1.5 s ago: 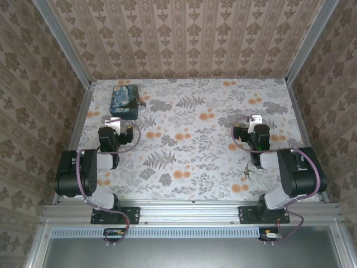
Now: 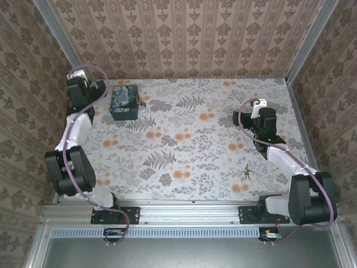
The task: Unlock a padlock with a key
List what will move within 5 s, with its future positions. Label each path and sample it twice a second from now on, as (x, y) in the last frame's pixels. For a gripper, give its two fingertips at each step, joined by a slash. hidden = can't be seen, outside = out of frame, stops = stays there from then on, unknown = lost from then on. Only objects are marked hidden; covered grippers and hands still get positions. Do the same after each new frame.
blue Starry Night tin box: (124, 102) (145, 108) (166, 114) (187, 120) (190, 120) (190, 118) (192, 120) (193, 121) (194, 122) (192, 128) (191, 131)
small metal padlock: (143, 104) (162, 112) (181, 120) (200, 128) (201, 128) (198, 131) (194, 137) (194, 138) (194, 139) (192, 142) (191, 145)
robot's left gripper: (80, 90)/(100, 83) (110, 101)/(121, 94) (158, 98)/(167, 99) (166, 109)/(177, 112) (175, 128)/(189, 128) (174, 122)/(187, 118) (176, 120)/(188, 116) (173, 122)/(184, 118) (177, 122)/(189, 118) (175, 130)/(187, 127) (161, 128)/(177, 127)
robot's right gripper: (238, 110)/(258, 110) (218, 120)/(237, 117) (208, 126)/(226, 122) (208, 121)/(226, 119) (197, 105)/(212, 104) (192, 107)/(205, 106) (194, 118)/(207, 116) (199, 117)/(212, 116) (198, 119)/(210, 119) (195, 130)/(208, 128) (214, 133)/(225, 134)

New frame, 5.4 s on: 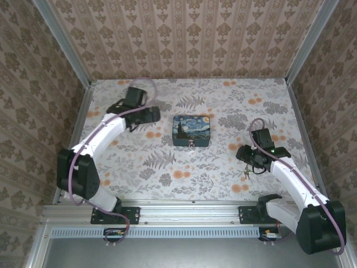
small keys on a ring: (247, 172) (247, 172) (245, 174) (244, 175) (244, 175) (244, 175) (244, 175) (243, 175) (239, 169) (235, 162) (229, 156)
robot's left gripper: (139, 117)/(156, 114) (153, 122)/(171, 123) (157, 124)/(175, 126) (164, 126)/(182, 129) (172, 129)/(189, 133) (193, 142)/(206, 147) (189, 138)/(203, 142) (187, 138)/(201, 142) (184, 137)/(198, 141) (192, 143)/(205, 146) (203, 149)/(213, 150)
robot's right gripper: (240, 153)/(249, 157) (243, 161)/(251, 165) (240, 163)/(248, 168) (240, 165)/(246, 168) (237, 166)/(244, 169) (242, 163)/(247, 166) (243, 169)/(250, 174) (241, 171)/(247, 174) (241, 171)/(244, 172) (239, 164)/(240, 164) (234, 155)/(234, 156)

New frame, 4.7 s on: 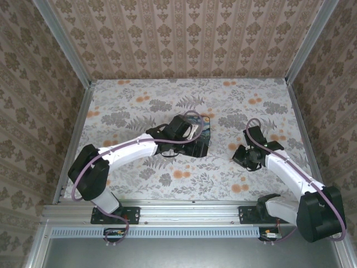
small keys on a ring: (233, 160) (226, 153) (220, 147) (213, 141) (210, 140) (214, 148) (216, 152) (215, 151) (215, 151) (215, 152) (216, 154)
robot's left gripper: (196, 150)/(207, 152) (208, 150)/(216, 150) (212, 150)/(219, 148) (208, 143)/(213, 136) (205, 132)/(208, 125) (196, 138)/(202, 131) (178, 138)/(186, 132) (178, 138)/(186, 132) (178, 138)/(186, 132) (176, 138)/(185, 132) (175, 139)/(184, 133)
robot's right gripper: (236, 159)/(237, 160) (231, 153)/(231, 153) (220, 143)/(220, 143) (212, 137)/(212, 138) (207, 134)/(207, 135) (214, 132)/(218, 136) (214, 145)/(221, 147) (212, 145)/(218, 144) (211, 148)/(217, 146) (213, 149)/(217, 148) (215, 149)/(216, 149)

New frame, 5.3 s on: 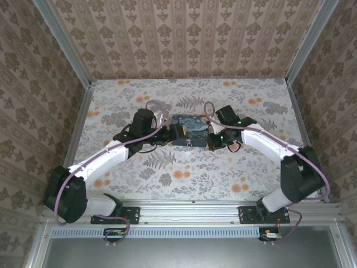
small keys on a ring: (213, 150) (201, 151) (194, 148) (195, 142) (196, 143) (197, 144) (199, 151) (200, 156) (199, 154) (200, 153) (199, 149)
robot's left gripper: (178, 136)/(186, 132) (189, 137)/(193, 135) (186, 139)/(190, 136) (186, 147)/(190, 145) (191, 143)/(195, 141) (192, 144)/(195, 143) (193, 145)/(193, 145) (196, 153)/(197, 153) (196, 149)/(196, 149) (195, 146)/(195, 146) (195, 145)/(195, 145)
robot's right gripper: (208, 144)/(209, 144) (192, 145)/(193, 145) (192, 140)/(192, 140) (196, 136)/(196, 136) (196, 137)/(196, 137) (195, 138)/(195, 138) (194, 138)/(202, 139) (198, 140)/(202, 138) (199, 150)/(201, 148) (198, 147)/(199, 146) (196, 144)/(197, 144)

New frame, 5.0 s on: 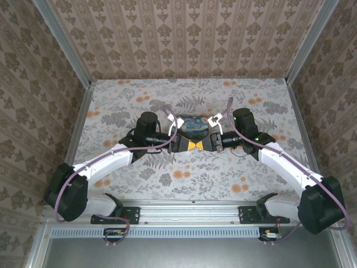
small keys on a ring: (199, 149) (199, 151) (197, 150) (199, 149) (201, 148) (205, 148) (212, 146) (220, 145) stops
robot's left gripper: (195, 145)/(195, 145) (194, 145)/(194, 145) (194, 144)/(194, 144) (189, 140)/(191, 142) (186, 143)/(189, 143) (180, 159)/(193, 162) (181, 150)/(195, 152) (187, 146)/(198, 147) (186, 147)/(194, 148) (188, 147)/(193, 147) (187, 152)/(192, 152)
robot's right gripper: (196, 144)/(197, 144) (196, 145)/(197, 145) (196, 144)/(196, 144) (197, 146)/(197, 146) (198, 148)/(198, 148) (210, 144)/(210, 144) (222, 142)/(223, 142) stops

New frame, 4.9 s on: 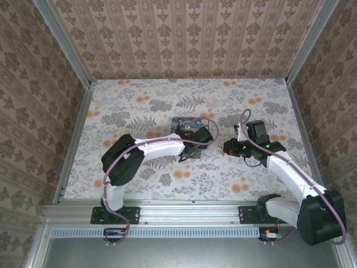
blue Starry Night tin box: (190, 133) (189, 137) (187, 137) (185, 137) (189, 132) (189, 135) (190, 137) (190, 137) (191, 138) (195, 139) (199, 141)
small metal padlock: hidden hidden hidden (186, 142) (189, 136) (189, 135) (190, 134) (190, 134) (192, 135) (196, 136) (201, 138)
small keys on a ring: (221, 147) (221, 143) (220, 142) (219, 140) (218, 138) (215, 139) (211, 142) (204, 147) (201, 149) (206, 148) (211, 148)
robot's left gripper: (188, 150)/(193, 151) (184, 151)/(189, 152) (178, 156)/(183, 156) (184, 145)/(190, 145) (189, 139)/(194, 138) (189, 143)/(194, 141) (184, 133)/(193, 130) (167, 127)/(176, 125) (182, 130)/(189, 127) (189, 137)/(196, 134) (189, 134)/(196, 132)
robot's right gripper: (223, 146)/(223, 146) (223, 142)/(223, 142) (221, 139)/(222, 139) (221, 138)/(221, 138) (220, 137)/(220, 137) (215, 136)/(216, 136) (213, 139)/(213, 139) (203, 150)/(203, 150) (200, 147)/(200, 147) (209, 145)/(209, 145) (214, 144)/(214, 144)

